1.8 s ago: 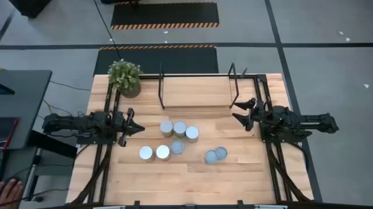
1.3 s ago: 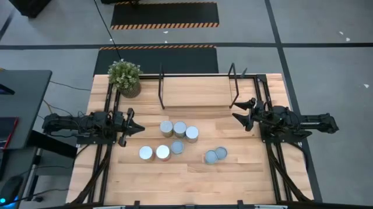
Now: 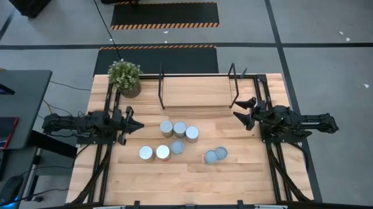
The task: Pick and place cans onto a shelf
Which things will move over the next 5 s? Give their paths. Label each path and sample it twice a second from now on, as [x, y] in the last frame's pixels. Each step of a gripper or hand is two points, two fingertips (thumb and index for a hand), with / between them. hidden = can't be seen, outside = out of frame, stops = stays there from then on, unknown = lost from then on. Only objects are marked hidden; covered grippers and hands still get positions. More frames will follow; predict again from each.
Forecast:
tan-labelled tin can: [192, 134] [192, 134] [192, 134] [192, 134] [192, 134] [192, 134] [192, 134] [192, 134] [192, 134] [192, 134] [194, 118]
robot's left gripper: [144, 124]/[144, 125] [137, 112]/[137, 113] [132, 109]/[132, 110] [141, 111]/[141, 112] [147, 112]/[148, 113] [149, 107]/[150, 117] stops
robot's right gripper: [233, 111]/[235, 102] [238, 103]/[241, 93] [232, 98]/[238, 89] [226, 102]/[231, 89] [218, 110]/[220, 97] [200, 118]/[202, 104] [195, 135]/[195, 119] [200, 140]/[201, 125] [192, 143]/[194, 129] [190, 143]/[191, 131] [196, 126]/[197, 114]

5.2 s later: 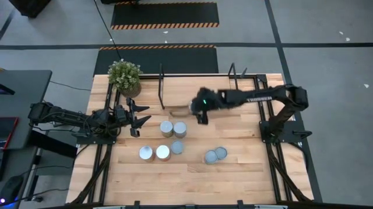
tan-labelled tin can: [195, 108] [179, 90] [173, 86] [172, 84] [172, 82] [172, 81] stops
hand on the right: outside outside [191, 202]/[188, 188] [193, 198]/[191, 182] [195, 196]/[193, 179] [197, 194]/[195, 176] outside outside outside outside outside
robot's right gripper: [192, 114]/[193, 102] [176, 96]/[176, 85] [172, 93]/[172, 82] [175, 90]/[175, 77] [173, 87]/[173, 75] [177, 82]/[178, 69] [183, 87]/[183, 74] [184, 115]/[181, 103] [195, 126]/[192, 115] [194, 128]/[192, 116] [191, 134]/[190, 120]

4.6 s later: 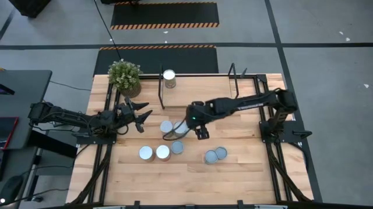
blue-labelled tin can: [180, 129] [180, 129] [180, 129] [180, 124] [180, 112] [177, 107] [175, 101] [172, 96] [171, 94] stops
robot's right gripper: [194, 129]/[192, 118] [190, 134]/[188, 120] [182, 138]/[181, 124] [179, 133]/[179, 122] [179, 116]/[179, 103] [172, 102]/[173, 90] [169, 100]/[170, 88] [172, 101]/[173, 88] [178, 99]/[179, 85] [178, 98]/[179, 84] [180, 124]/[179, 110]

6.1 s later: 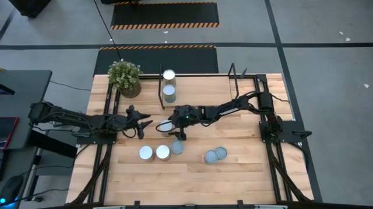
green-labelled tin can: [166, 128] [166, 127] [168, 121] [178, 100] [187, 82] [183, 81] [181, 80] stops
hand on the right: outside outside outside outside [213, 206]/[214, 196] [212, 200]/[210, 188] [215, 196]/[214, 181] [218, 195]/[216, 179] [218, 195]/[216, 182] [217, 194]/[214, 182] [221, 195]/[218, 182]
robot's right gripper: [168, 134]/[168, 120] [166, 131]/[165, 119] [168, 127]/[167, 115] [178, 104]/[178, 92] [186, 83]/[188, 73] [181, 84]/[182, 73] [186, 85]/[188, 73] [190, 81]/[193, 68] [188, 84]/[189, 72] stops

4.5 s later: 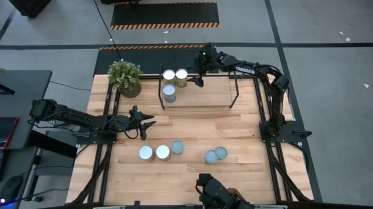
robot's left gripper: [155, 117]/[156, 121] [155, 117]/[156, 121] [155, 116]/[157, 121] [155, 116]/[157, 121] [158, 116]/[160, 121] [153, 133]/[153, 140] [135, 153]/[134, 161] [132, 152]/[134, 163] [141, 149]/[146, 163] [147, 147]/[151, 160] [146, 136]/[150, 148]
robot's right gripper: [187, 81]/[187, 69] [188, 81]/[188, 70] [185, 83]/[186, 72] [187, 85]/[188, 73] [185, 107]/[184, 94] [179, 130]/[176, 115] [181, 141]/[180, 126] [181, 146]/[182, 130] [182, 147]/[182, 131] [182, 147]/[183, 131] [188, 147]/[188, 131]

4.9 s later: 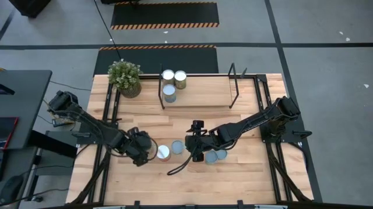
orange-labelled tin can: [147, 153] hidden [179, 112] [188, 96] [189, 92] [188, 92] [189, 93] [188, 93] [185, 93] stops
robot's left gripper: [146, 141]/[149, 153] [161, 122]/[163, 134] [178, 107]/[180, 119] [189, 95]/[192, 106] [189, 90]/[192, 101] [188, 86]/[191, 98] [186, 80]/[190, 93] [186, 92]/[189, 107] [175, 98]/[179, 112] [167, 110]/[171, 124] [155, 131]/[159, 145]
robot's right gripper: [187, 148]/[187, 132] [192, 139]/[193, 123] [194, 120]/[196, 106] [205, 103]/[208, 89] [204, 105]/[207, 91] [205, 102]/[207, 89] [203, 101]/[205, 87] [193, 102]/[195, 90] [193, 104]/[194, 92] [191, 105]/[192, 93] [193, 114]/[193, 101]

